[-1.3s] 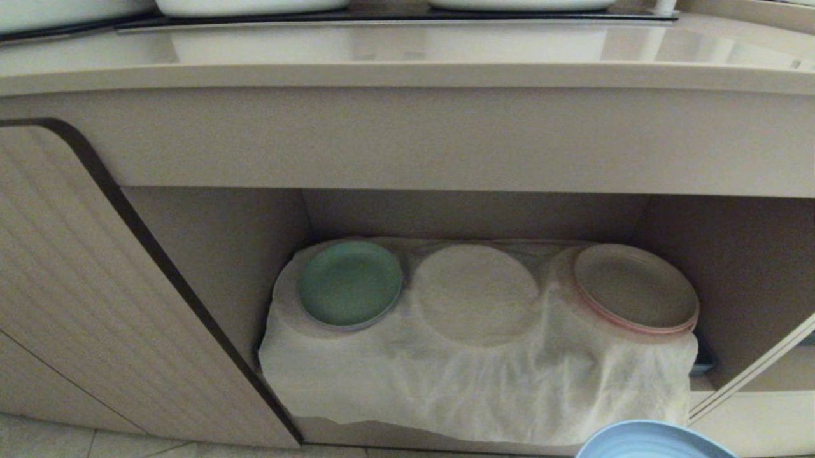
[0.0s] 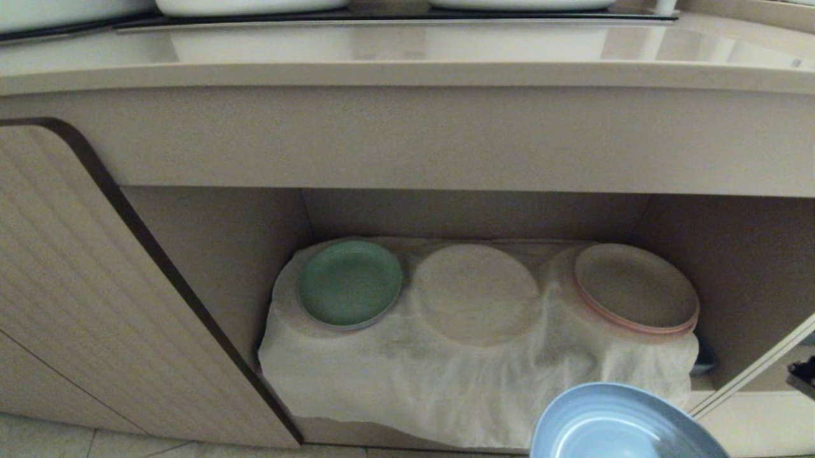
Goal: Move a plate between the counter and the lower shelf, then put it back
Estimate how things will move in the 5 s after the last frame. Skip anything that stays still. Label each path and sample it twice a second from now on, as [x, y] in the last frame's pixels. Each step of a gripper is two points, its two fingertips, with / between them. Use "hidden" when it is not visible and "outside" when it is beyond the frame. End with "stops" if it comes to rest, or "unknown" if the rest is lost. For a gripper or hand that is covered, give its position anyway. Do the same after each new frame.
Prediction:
blue plate: [633, 457] [600, 433] [568, 408] [536, 382] [516, 355] [506, 337] [497, 318] [492, 310] [488, 303] [484, 294] [484, 291]
robot's right gripper: outside outside [640, 429]/[643, 430] [605, 392]/[608, 392] [580, 366]/[582, 367] [567, 352]/[569, 353] [553, 337]/[555, 338] [542, 323]/[544, 324] [536, 317]/[538, 318] [533, 315]/[535, 316] [532, 311]/[533, 312]

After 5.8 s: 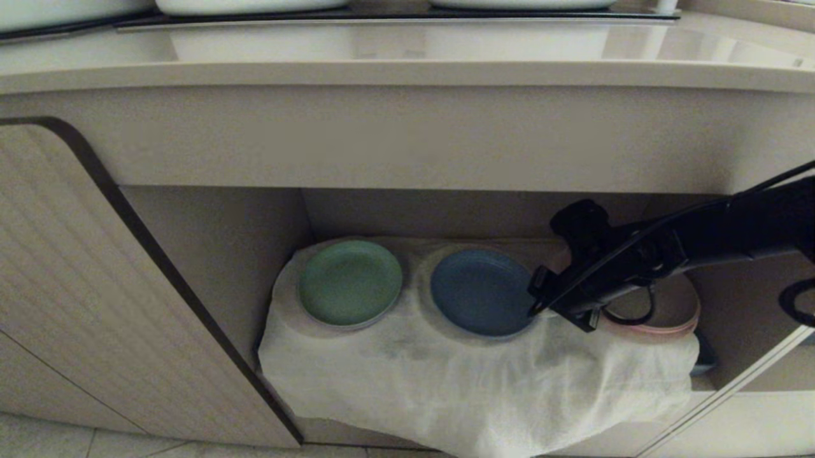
robot's right gripper: [533, 313]/[535, 314] [532, 311]/[534, 312] [518, 306]/[547, 324] [518, 308]/[562, 334] [526, 316]/[579, 341] [538, 333]/[597, 355] [554, 353]/[617, 371] [577, 384]/[645, 398] [615, 417]/[670, 425] [666, 437]/[669, 437] [725, 447]/[728, 447]

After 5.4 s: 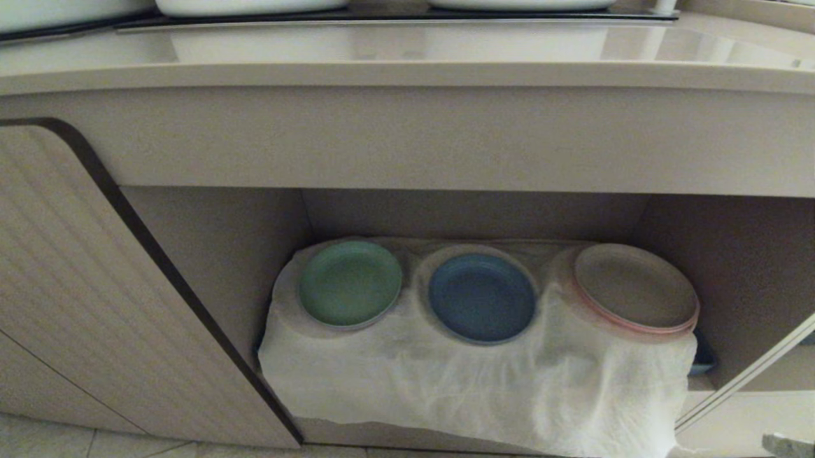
robot's right gripper: [770, 446]/[772, 446] outside outside outside outside outside outside stops

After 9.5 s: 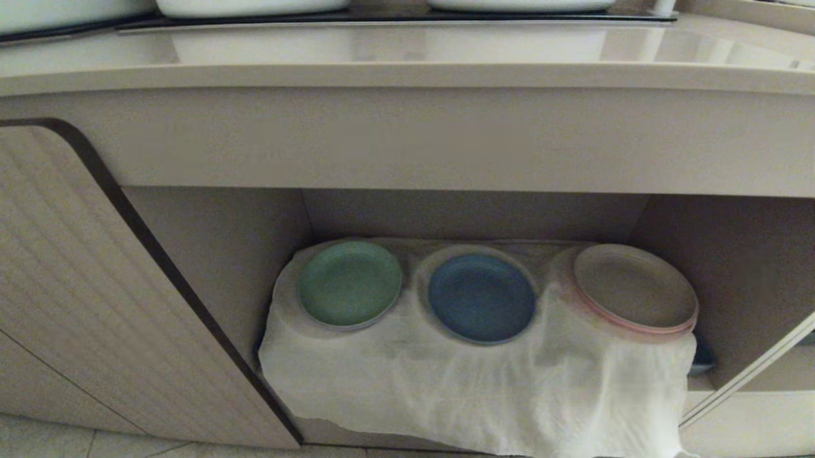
robot's right gripper: outside outside outside outside outside outside [795, 451]/[798, 448] outside/[724, 457] outside [637, 432]/[638, 429] [595, 403]/[596, 401]

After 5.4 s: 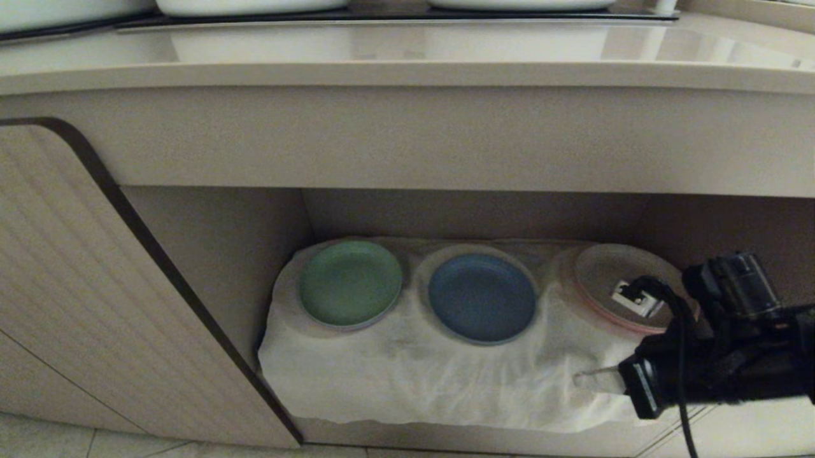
robot's right gripper: [576, 383]/[577, 383] [549, 347]/[551, 347] [539, 337]/[541, 337] [536, 322]/[538, 322] [533, 313]/[535, 314] [522, 312]/[547, 318] [512, 305]/[554, 316] [499, 304]/[547, 315] [496, 304]/[548, 314] [491, 301]/[543, 311] [485, 301]/[537, 312]

